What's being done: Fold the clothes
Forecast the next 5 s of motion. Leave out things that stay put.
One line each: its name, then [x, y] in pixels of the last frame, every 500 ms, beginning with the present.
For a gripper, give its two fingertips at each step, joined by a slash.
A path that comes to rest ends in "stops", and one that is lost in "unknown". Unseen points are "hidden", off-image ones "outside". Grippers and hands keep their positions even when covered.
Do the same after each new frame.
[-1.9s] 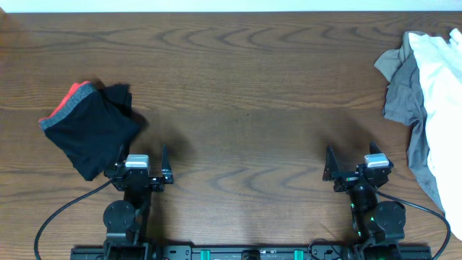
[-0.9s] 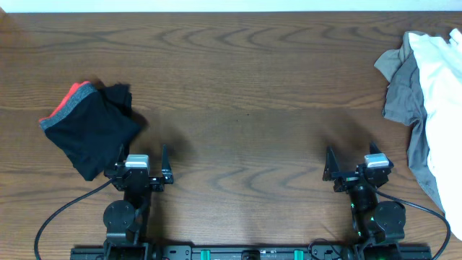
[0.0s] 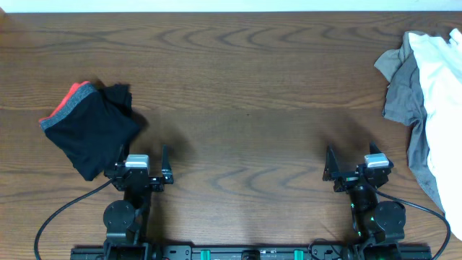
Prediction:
robot's left gripper: [126, 145]/[165, 147] [126, 146]/[165, 146] [127, 147]/[165, 146] [130, 145]/[168, 143] [133, 143]/[171, 141] [133, 143]/[171, 142] [134, 138]/[172, 137] [136, 137]/[173, 135] stops
robot's right gripper: [330, 147]/[369, 143] [328, 147]/[366, 143] [343, 143]/[385, 144] [336, 119]/[378, 119] [426, 101]/outside outside outside outside outside outside outside

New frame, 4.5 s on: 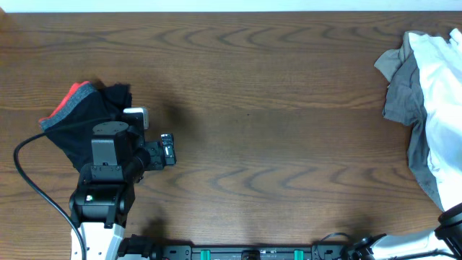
white printed t-shirt: [443, 116] [443, 116] [420, 107] [390, 109] [366, 111] [366, 111] [366, 111] [363, 110] [357, 108] [344, 103] [320, 92]
gray garment: [420, 119] [420, 119] [432, 126] [436, 126] [439, 126] [439, 126] [439, 126] [439, 124] [438, 121] [436, 116] [432, 108]
khaki garment: [397, 58] [397, 58] [397, 58] [396, 57] [395, 57] [395, 57] [395, 57] [394, 57] [392, 56] [390, 55] [388, 52]
robot's left gripper: [136, 137]/[173, 136] [136, 135]/[173, 133] [136, 135]/[173, 133] [136, 135]/[173, 133] [170, 123]/[203, 128] [241, 111]/[268, 122] [266, 113]/[291, 122] [288, 119]/[301, 125] [284, 123]/[285, 123] [192, 75]/[211, 72] [207, 128]/[234, 122]
robot's right gripper: outside outside [347, 98]/[347, 98] [269, 131]/[284, 123] [344, 122]/[371, 126] [365, 141]/[402, 155] [372, 147]/[410, 163] [375, 148]/[408, 162] stops

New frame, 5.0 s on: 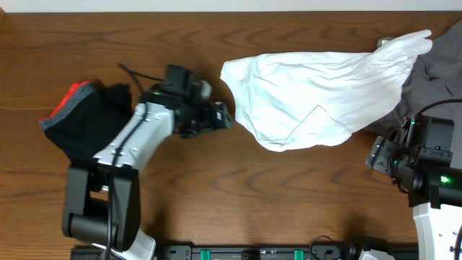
white printed t-shirt: [320, 92] [320, 92] [315, 93] [287, 98] [256, 103] stops
gray garment: [432, 108] [432, 108] [430, 108] [426, 105] [426, 105] [426, 105] [427, 104] [443, 105] [442, 108] stops
khaki garment: [388, 52] [388, 52] [388, 52] [387, 53] [387, 55] [387, 55] [389, 55] [411, 69] stops
robot's left gripper: [207, 128]/[234, 122] [244, 145]/[272, 140] [267, 147]/[268, 147] [203, 144]/[203, 144] [186, 148]/[187, 148] [185, 148]/[186, 147] [185, 148]/[186, 148] [185, 147]/[186, 146] [178, 148]/[193, 143] [185, 133]/[206, 130] [220, 134]/[241, 144]
robot's right gripper: [376, 149]/[407, 162] [376, 149]/[407, 162] [376, 149]/[407, 162] [376, 149]/[407, 162] [374, 131]/[384, 135] [362, 111]/[362, 111] [382, 102]/[383, 102] [413, 107]/[428, 115] [357, 98]/[374, 104] [350, 115]/[370, 122] [357, 115]/[379, 122]

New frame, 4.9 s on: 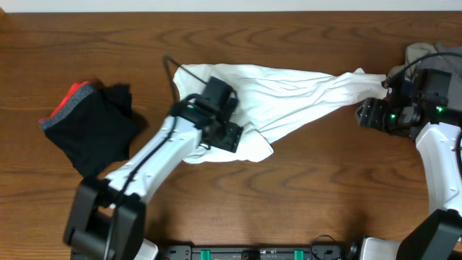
white printed t-shirt: [254, 106] [254, 106] [254, 106] [252, 107] [248, 108] [241, 113] [258, 105] [275, 97] [274, 99] [269, 102] [273, 113]
robot's left gripper: [218, 134]/[239, 141] [216, 137]/[235, 148] [222, 139]/[228, 142] [212, 152]/[213, 152] [191, 163]/[192, 164] [181, 154]/[182, 154] [182, 152]/[182, 152] stops
robot's right gripper: [357, 112]/[380, 119] [358, 117]/[378, 124] [359, 118]/[377, 123] [359, 118]/[377, 124] [361, 121]/[381, 127] [362, 103]/[381, 108] [351, 99]/[352, 99] [385, 34]/[405, 40] [351, 89]/[382, 95] [336, 104]/[358, 104] [343, 104]/[343, 104]

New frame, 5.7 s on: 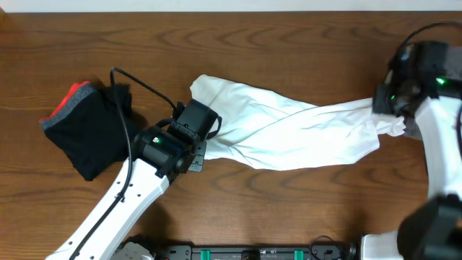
white printed t-shirt: [282, 130] [282, 130] [282, 130] [280, 132] [289, 118] [263, 130] [283, 129] [287, 79] [283, 33] [287, 83] [283, 104]
robot's left gripper: [183, 150]/[184, 150] [183, 150]/[184, 150] [183, 150]/[184, 150] [186, 144]/[186, 144] [175, 105]/[176, 105] [123, 108]/[124, 108] [196, 57]/[197, 57] outside [165, 33]/[166, 33] [178, 126]/[178, 126] [178, 175]/[179, 175]
robot's right gripper: [372, 105]/[390, 106] [362, 139]/[377, 141] [351, 150]/[369, 153] [356, 154]/[356, 154] [397, 104]/[397, 104] [453, 96]/[453, 96] [415, 77]/[415, 77] [428, 14]/[428, 14] [427, 53]/[427, 53] [388, 131]/[388, 131] [387, 156]/[387, 156]

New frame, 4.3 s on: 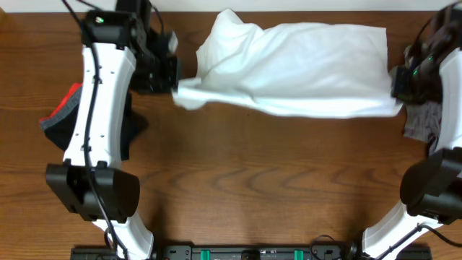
white printed t-shirt: [289, 69] [284, 103] [281, 105] [279, 107] [279, 103] stops
robot's left gripper: [176, 95]/[177, 95] [178, 161]/[179, 161] [176, 180]/[176, 180] [180, 124]/[180, 124] [183, 116]/[184, 116] [184, 107]/[185, 107] [185, 96]/[186, 96] [194, 99]/[196, 99] [180, 103]/[193, 103] [196, 106]/[197, 106] [208, 85]/[208, 85]
robot's right gripper: [397, 107]/[397, 107] [388, 148]/[388, 148] [380, 173]/[380, 173] [386, 142]/[386, 142] [386, 133]/[388, 134] [383, 135]/[384, 136] [384, 131]/[384, 131] [384, 130]/[384, 130] [384, 130]/[384, 130] [381, 135]/[381, 135] [381, 135]/[381, 135]

